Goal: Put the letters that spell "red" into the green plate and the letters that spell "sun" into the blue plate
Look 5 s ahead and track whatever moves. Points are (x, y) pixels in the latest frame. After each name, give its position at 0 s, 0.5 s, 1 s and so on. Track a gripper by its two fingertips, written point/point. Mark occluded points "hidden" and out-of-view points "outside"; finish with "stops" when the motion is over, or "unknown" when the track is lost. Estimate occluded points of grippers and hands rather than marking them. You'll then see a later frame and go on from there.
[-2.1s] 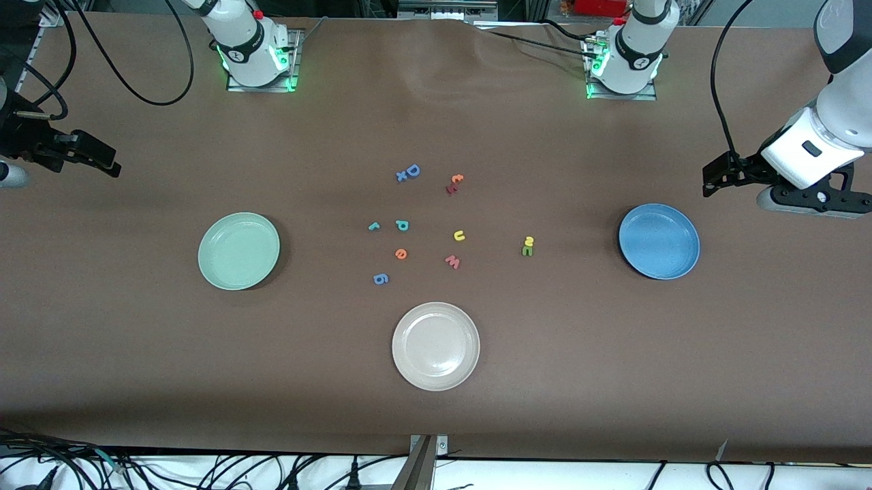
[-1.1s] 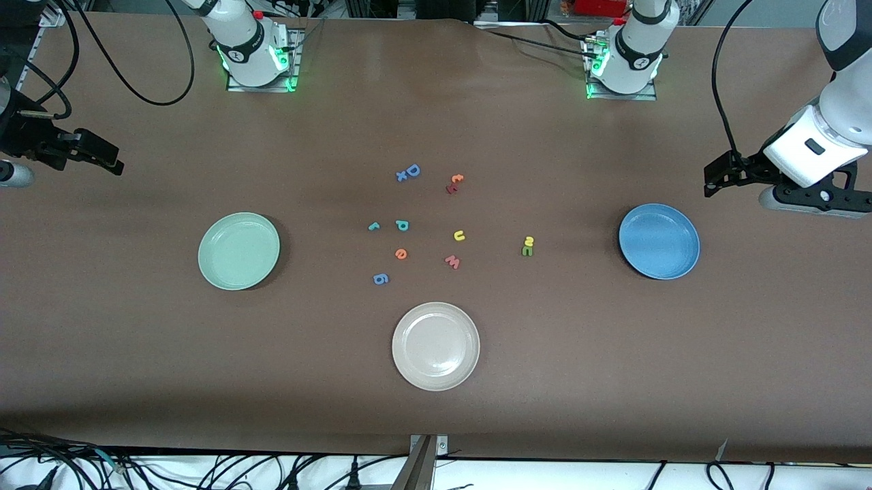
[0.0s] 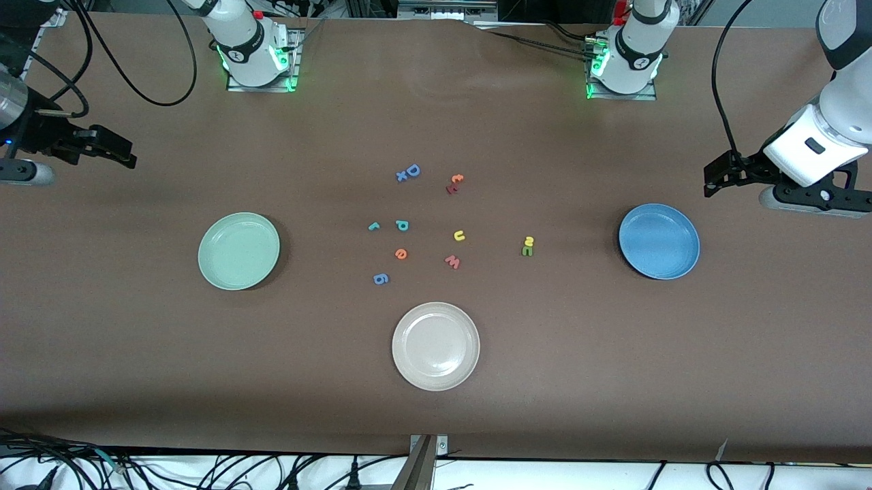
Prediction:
robot's left gripper: (707, 192)/(760, 198) (697, 190)/(748, 198) (631, 204)/(674, 212) (548, 202)/(588, 202) (525, 209)/(560, 213) (504, 219)/(537, 226) (514, 229)/(544, 240) (514, 235)/(538, 245) (517, 238)/(536, 246) (525, 243)/(533, 246) (552, 254)/(560, 258)
robot's right gripper: (81, 160)/(133, 164) (166, 185)/(214, 187) (267, 220)/(310, 228) (303, 246)/(340, 255) (317, 251)/(352, 264) (346, 239)/(378, 254) (362, 221)/(383, 239) (363, 224)/(376, 238) (366, 220)/(378, 233) (371, 224)/(375, 229) (345, 227)/(350, 230)

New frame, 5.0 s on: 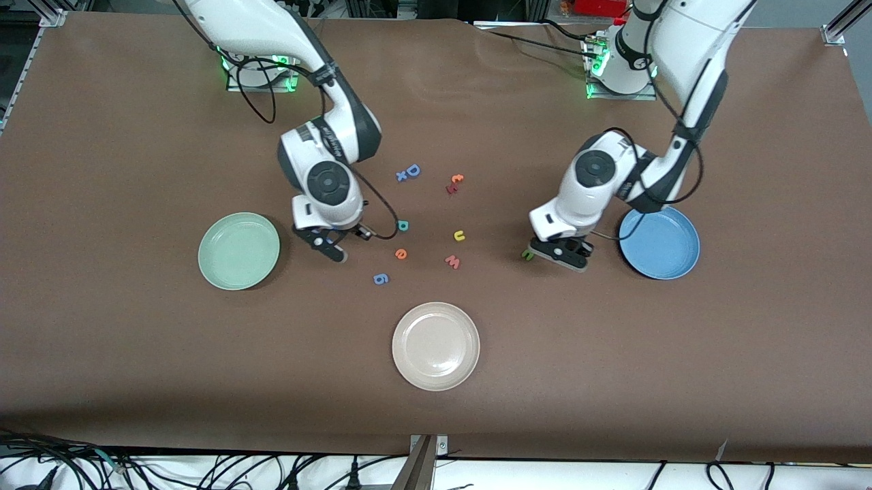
robot's left gripper: (550, 254)/(558, 257) (616, 262)/(625, 266) (659, 255)/(667, 259) (653, 246)/(663, 252) (637, 251)/(666, 267) (575, 248)/(603, 268) (547, 245)/(572, 269) (530, 246)/(552, 269) (519, 246)/(539, 267) stops
robot's right gripper: (347, 226)/(353, 230) (269, 234)/(276, 236) (244, 232)/(257, 235) (263, 233)/(294, 243) (348, 236)/(371, 251) (386, 249)/(408, 264) (394, 255)/(414, 266) (395, 254)/(413, 265) (398, 251)/(411, 258) (401, 247)/(405, 249) (355, 249)/(359, 250)

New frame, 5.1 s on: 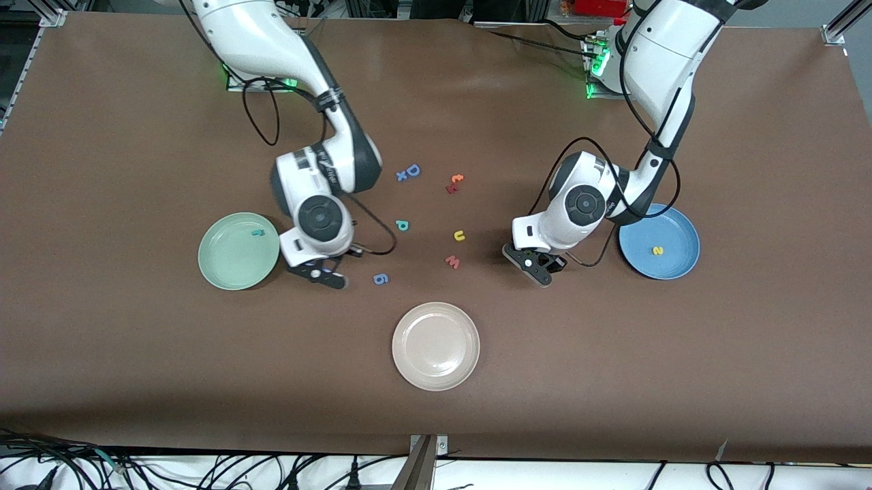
robot's left gripper: (518, 249)/(536, 265) (516, 248)/(534, 263) (519, 249)/(535, 263) (520, 249)/(530, 258) (536, 259)/(544, 265) (604, 270)/(612, 277) (661, 264)/(669, 271) (657, 248)/(665, 254) (653, 248)/(666, 256) (637, 252)/(657, 264) (573, 236)/(596, 246)
robot's right gripper: (331, 246)/(335, 248) (259, 238)/(264, 239) (237, 242)/(243, 243) (241, 239)/(272, 245) (320, 217)/(353, 233) (373, 215)/(395, 236) (393, 212)/(411, 234) (396, 219)/(406, 232) (390, 221)/(399, 231) (316, 222)/(328, 231) (248, 229)/(262, 234)

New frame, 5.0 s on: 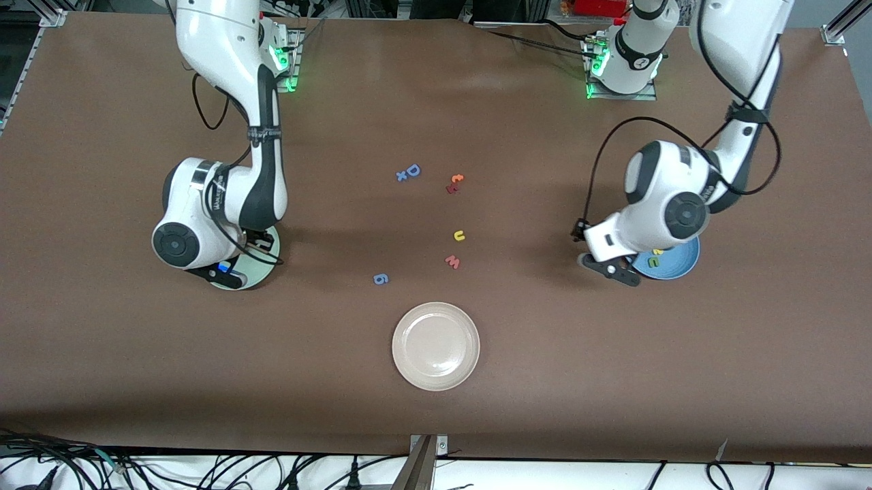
yellow letter n: (459, 235) (459, 235) (459, 235) hidden hidden (459, 235) (461, 238) (465, 243) (469, 247) (532, 271) hidden
robot's left gripper: (575, 237)/(598, 247) (526, 224)/(552, 230) (504, 223)/(529, 243) (478, 226)/(496, 250) (461, 226)/(475, 249) (456, 230)/(468, 252) (456, 229)/(467, 251) (457, 231)/(467, 250) (460, 238)/(464, 246) (530, 265)/(534, 274) (632, 273)/(638, 282)
robot's right gripper: (249, 228)/(263, 234) (240, 238)/(254, 243) (231, 239)/(251, 245) (225, 242)/(261, 251) (212, 249)/(253, 257) (187, 233)/(237, 238) (175, 215)/(224, 215) (110, 203)/(166, 200) (78, 172)/(131, 174) (91, 173)/(142, 174) (93, 173)/(145, 174)

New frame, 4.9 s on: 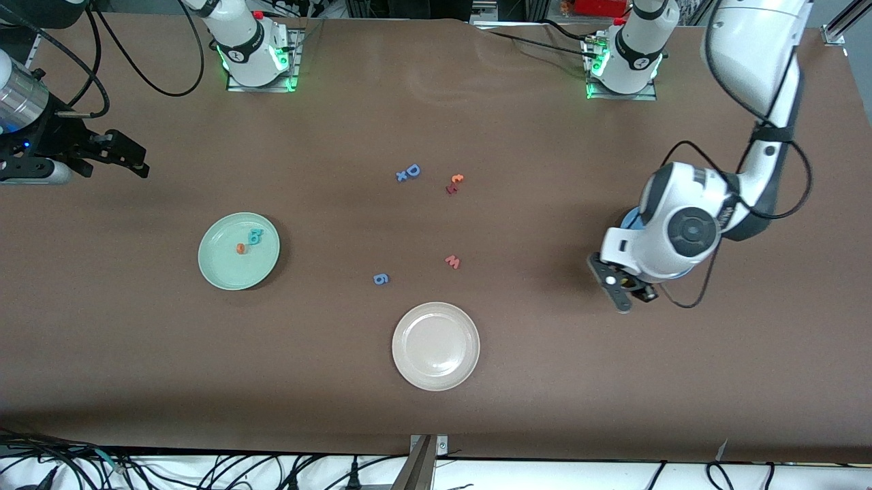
robot's left gripper: (618, 274)/(624, 284) (645, 248)/(654, 255) (635, 234)/(646, 241) (662, 238)/(692, 255) (709, 227)/(759, 253) (722, 228)/(778, 240) (720, 207)/(773, 208) (714, 198)/(764, 200) (709, 194)/(760, 198) stops

